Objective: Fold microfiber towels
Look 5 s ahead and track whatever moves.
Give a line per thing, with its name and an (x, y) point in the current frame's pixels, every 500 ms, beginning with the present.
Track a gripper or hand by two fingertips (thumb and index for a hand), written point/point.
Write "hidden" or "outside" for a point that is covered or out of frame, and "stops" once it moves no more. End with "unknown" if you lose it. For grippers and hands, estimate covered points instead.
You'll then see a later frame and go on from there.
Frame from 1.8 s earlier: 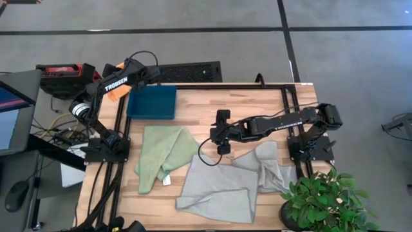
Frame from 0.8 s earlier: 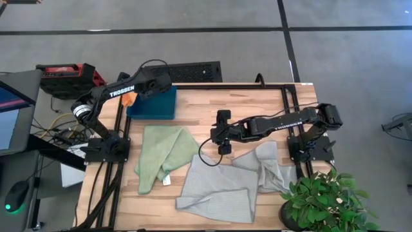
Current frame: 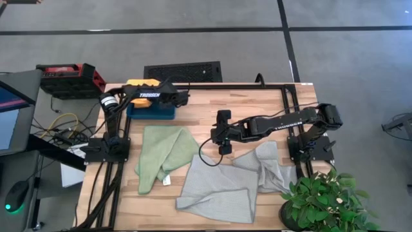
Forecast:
folded orange towel: (144, 93) (145, 95) (149, 98) (154, 102) (159, 104) (164, 107) (165, 107) (165, 107) (164, 106) (158, 105) (154, 104)
teal plastic bin: (152, 102) (153, 103) (160, 105) (165, 108) (166, 109) (167, 109) (167, 109) (167, 109) (166, 109) (160, 107) (156, 106)
robot's left gripper: (149, 95)/(149, 95) (155, 102)/(155, 102) (162, 105)/(162, 105) (170, 111)/(170, 111) (177, 113)/(177, 113) (178, 113)/(178, 114) (177, 108)/(181, 111) (196, 107)/(199, 111) (194, 110)/(197, 114) (185, 108)/(188, 111) (187, 107)/(189, 111)
robot's right gripper: (213, 135)/(213, 125) (214, 135)/(213, 125) (214, 135)/(213, 125) (214, 135)/(213, 125) (214, 135)/(213, 125) (214, 135)/(213, 125) (214, 135)/(213, 125) (216, 133)/(217, 122) (216, 139)/(217, 128) (216, 139)/(217, 128) (226, 139)/(225, 129)

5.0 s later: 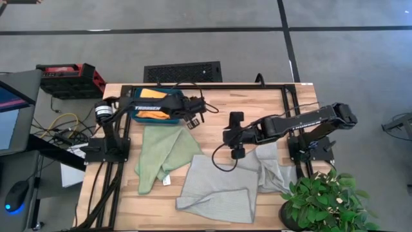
robot's left gripper: (187, 107)/(189, 111) (191, 142)/(192, 147) (193, 154)/(193, 159) stops
robot's right gripper: (226, 139)/(225, 129) (242, 163)/(239, 153) (251, 176)/(252, 167) (253, 175)/(256, 167) (253, 176)/(255, 168) (253, 181)/(254, 172) (252, 179)/(253, 170) (253, 175)/(254, 170) (254, 177)/(255, 171) (253, 177)/(254, 169) (252, 181)/(253, 175)

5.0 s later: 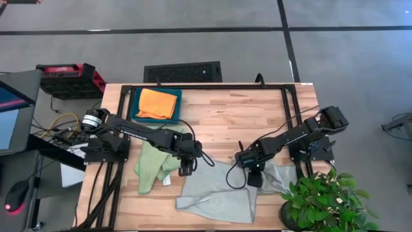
grey microfiber towel: (267, 169) (267, 169) (267, 169) (267, 166) (267, 164) (268, 162) (267, 158) stops
robot's right gripper: (252, 181)/(253, 175) (254, 179)/(254, 178) (254, 178)/(254, 173) (253, 164)/(254, 157) (249, 156)/(251, 149) (252, 153)/(254, 147) (250, 139)/(253, 133) (248, 153)/(250, 147) (252, 159)/(253, 153) (254, 161)/(255, 156) (252, 165)/(253, 159)

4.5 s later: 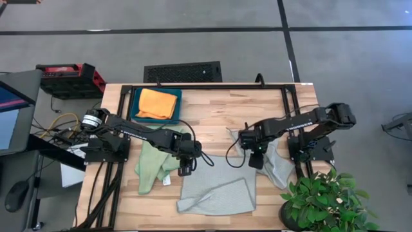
passer-by's hand: outside outside outside (358, 192)/(354, 197) outside (281, 66)/(278, 72) (262, 52)/(260, 57) (231, 29)/(229, 33) outside outside outside
robot's left gripper: (192, 157)/(192, 162) (192, 157)/(192, 162) (192, 157)/(192, 162) (195, 155)/(195, 160) (212, 154)/(211, 159) (228, 152)/(227, 158) (235, 156)/(233, 162) (233, 165)/(231, 170) (218, 164)/(216, 168) (205, 163)/(203, 167) (191, 164)/(190, 168)
robot's right gripper: (254, 161)/(255, 156) (252, 165)/(253, 159) (252, 163)/(252, 163) (253, 163)/(253, 163) (248, 164)/(248, 164) (243, 165)/(243, 165) (241, 165)/(241, 165) (242, 164)/(242, 164) (246, 163)/(246, 163) stops

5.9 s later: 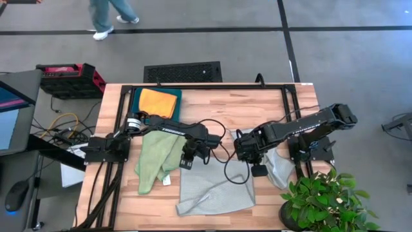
light grey ribbed towel: (216, 184) (216, 183) (214, 160) (212, 133) (214, 119) (217, 107) (216, 128) (211, 143) (207, 156) (206, 160) (206, 156)
robot's left gripper: (186, 158)/(185, 160) (184, 159)/(184, 159) (186, 143)/(186, 143) (185, 117)/(185, 117) (188, 94)/(188, 94) (192, 86)/(192, 86) (182, 127)/(182, 127) (177, 165)/(177, 165) (174, 189)/(174, 189) (173, 195)/(173, 195) (176, 172)/(176, 172)
robot's right gripper: (248, 163)/(248, 162) (250, 157)/(250, 157) (249, 138)/(249, 138) (249, 109)/(249, 109) (248, 88)/(249, 88) (251, 82)/(251, 82) (252, 124)/(252, 124) (255, 157)/(255, 157) (247, 184)/(247, 184) (243, 194)/(243, 193) (241, 166)/(241, 165)

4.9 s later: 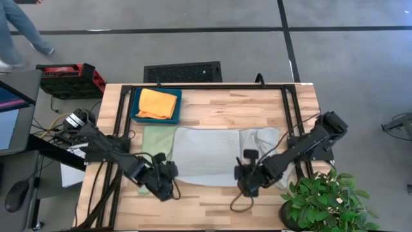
light grey ribbed towel: (206, 157) (207, 152) (207, 148) (207, 148) (207, 148) (207, 148) (207, 148) (207, 148) (207, 148) (202, 147) (194, 146)
robot's left gripper: (175, 178)/(175, 178) (180, 152)/(180, 152) (180, 141)/(180, 141) (179, 138)/(180, 138) (177, 131)/(181, 135) (178, 144)/(181, 149) (178, 149)/(180, 155) stops
robot's right gripper: (242, 172)/(242, 171) (244, 146)/(244, 146) (243, 136)/(243, 135) (242, 134)/(242, 134) (242, 132)/(243, 127) (238, 155)/(237, 149) (236, 168)/(234, 162) (235, 168)/(234, 163) (234, 163)/(233, 162) (214, 153)/(214, 153) (191, 144)/(191, 144)

